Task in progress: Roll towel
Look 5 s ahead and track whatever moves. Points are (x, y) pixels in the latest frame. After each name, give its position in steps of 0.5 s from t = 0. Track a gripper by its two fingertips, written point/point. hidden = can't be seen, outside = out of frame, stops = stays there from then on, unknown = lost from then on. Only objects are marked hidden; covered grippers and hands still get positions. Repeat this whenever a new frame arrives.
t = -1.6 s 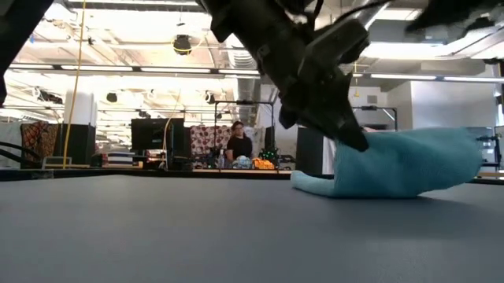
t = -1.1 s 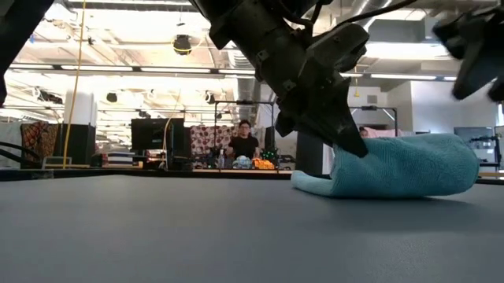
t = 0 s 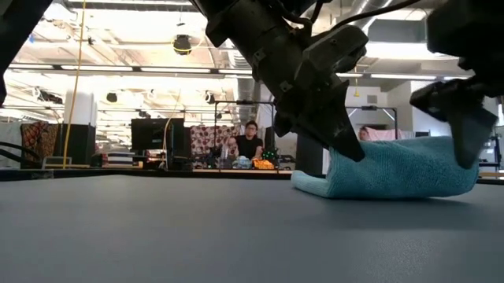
teal towel: (394, 170) (393, 169) (392, 169) (391, 172) (392, 174) (395, 172) (395, 170) (382, 165) (361, 173) (349, 181) (347, 180)
robot's left gripper: (363, 140)/(363, 140) (363, 140)/(363, 140) (362, 139)/(362, 139) (357, 142)/(357, 142) (357, 141)/(357, 141) (357, 142)/(357, 142) (356, 141)/(356, 141) (357, 127)/(357, 127) (317, 125)/(317, 125) (292, 155)/(292, 155) (291, 157)/(291, 157)
robot's right gripper: outside/(467, 162) (446, 137)/(407, 129) (432, 153)/(400, 143) (452, 169)/(419, 159) (441, 182)/(429, 177) (469, 196)/(466, 195) (452, 163)/(450, 163) (461, 173)/(459, 173) (417, 189)/(416, 189) (401, 192)/(395, 196) (385, 127)/(380, 135)

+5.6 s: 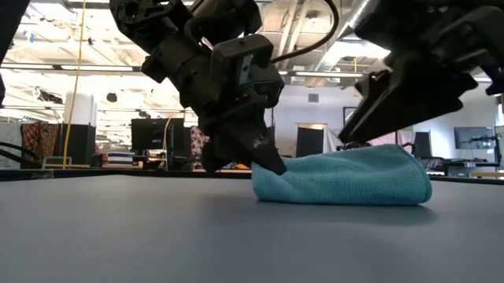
teal towel: (346, 178) (342, 182) (342, 181) (347, 179) (346, 180) (340, 183) (338, 179) stops
robot's left gripper: (288, 156)/(288, 156) (286, 156)/(286, 156) (287, 156)/(287, 156) (291, 154)/(291, 154) (303, 139)/(303, 139) (292, 153)/(292, 153) (319, 114)/(320, 107) (320, 96)/(316, 73) (323, 58)/(307, 36) (324, 121)/(314, 124) (310, 153)/(298, 172)
robot's right gripper: (358, 135)/(345, 136) (351, 182)/(337, 178) (346, 150)/(336, 149) (372, 168)/(358, 166) (382, 197)/(372, 191) (382, 213)/(373, 205) (385, 214)/(375, 206) (385, 215)/(376, 207) (382, 213)/(375, 205) (376, 211)/(372, 204) (377, 210)/(373, 203)

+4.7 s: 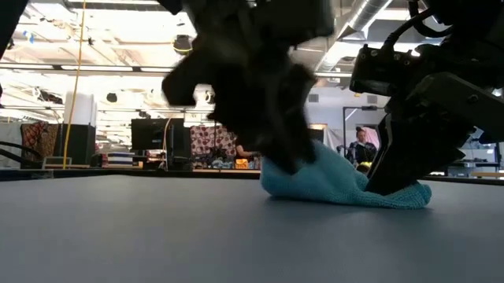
teal towel: (335, 178) (337, 175) (335, 180) (340, 186) (344, 186) (345, 182) (359, 172) (380, 163) (395, 159) stops
robot's left gripper: (319, 139)/(304, 148) (325, 123)/(316, 141) (318, 141)/(310, 157) (294, 182)/(281, 202) (290, 163)/(285, 186) (285, 188)/(284, 190) (297, 170)/(297, 170) (316, 157)/(316, 157) (335, 151)/(335, 150) stops
robot's right gripper: (377, 211)/(373, 204) (378, 210)/(374, 204) (376, 209)/(373, 202) (376, 209)/(373, 202) (376, 208)/(373, 202) (376, 209)/(373, 202) (373, 139)/(372, 140) (401, 71)/(383, 80) (367, 56)/(370, 64) (375, 23)/(380, 33) outside

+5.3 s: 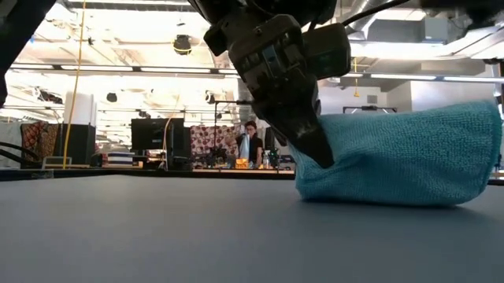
teal towel: (395, 156) (396, 153) (397, 154) (401, 156) (398, 160) (395, 162) (392, 165) (388, 168) (388, 166) (390, 170) (393, 175)
robot's left gripper: (337, 147)/(337, 146) (334, 143)/(334, 142) (334, 144)/(334, 143) (342, 141)/(342, 140) (335, 146)/(335, 145) (335, 146)/(335, 145) (335, 146)/(335, 145) (334, 142)/(334, 141) (325, 132)/(325, 131) (315, 137)/(315, 135) (325, 151)/(321, 138)
robot's right gripper: outside (447, 80)/(433, 94) (379, 71)/(372, 93) (410, 84)/(388, 118) (405, 115)/(384, 130) (393, 104)/(380, 122) (416, 122)/(402, 143) (437, 195)/(420, 199) (446, 182)/(443, 183) (471, 185)/(466, 186) (485, 192)/(479, 194)

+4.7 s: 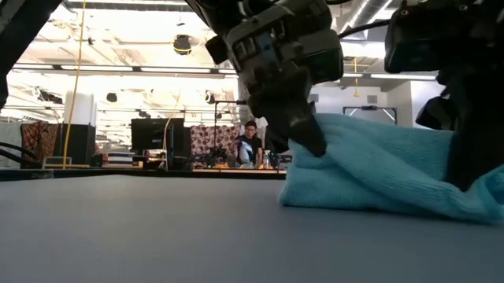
teal towel: (391, 172) (395, 176) (395, 176) (398, 179) (402, 186) (400, 184) (398, 182) (398, 184) (400, 184) (402, 181) (405, 174)
robot's left gripper: (314, 148)/(314, 144) (326, 151)/(322, 134) (345, 81)/(333, 75) (352, 109)/(335, 115) (340, 169)/(324, 191) (341, 104)/(331, 119) (349, 109)/(341, 125) (336, 154)/(331, 175) (323, 164)/(321, 181) (322, 177)/(322, 178) (322, 178)/(322, 178)
robot's right gripper: (474, 188)/(469, 189) (482, 194)/(475, 195) (482, 195)/(476, 196) (485, 198)/(479, 199) (487, 200)/(481, 200) (475, 201)/(470, 201) (446, 199)/(443, 198) (447, 199)/(444, 199) (447, 199)/(444, 199) (451, 200)/(448, 199) (442, 134)/(428, 140)

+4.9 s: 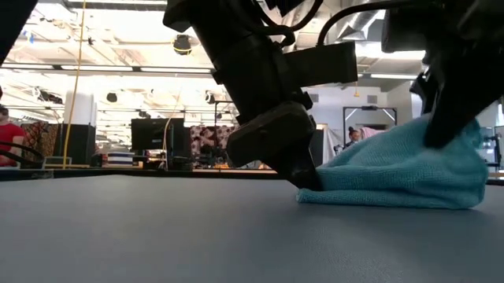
teal towel: (404, 173) (407, 175) (401, 183) (395, 189) (395, 177) (395, 166) (398, 165) (392, 175) (375, 176) (371, 177) (365, 175)
robot's left gripper: (321, 178)/(322, 178) (321, 178)/(321, 178) (321, 178)/(321, 178) (320, 180)/(320, 180) (322, 167)/(323, 167) (326, 154)/(326, 154) (332, 124)/(332, 124) (318, 146)/(318, 146) (310, 153)/(310, 153) (311, 153)/(312, 152) (299, 147)/(302, 143)
robot's right gripper: (433, 151)/(424, 153) (438, 70)/(417, 85) (452, 121)/(420, 119) (441, 211)/(416, 190) (432, 199)/(426, 191) (452, 176)/(450, 175) (453, 152)/(452, 152) (436, 170)/(435, 170) (413, 166)/(410, 167) (421, 170)/(415, 169) (408, 169)/(403, 164)

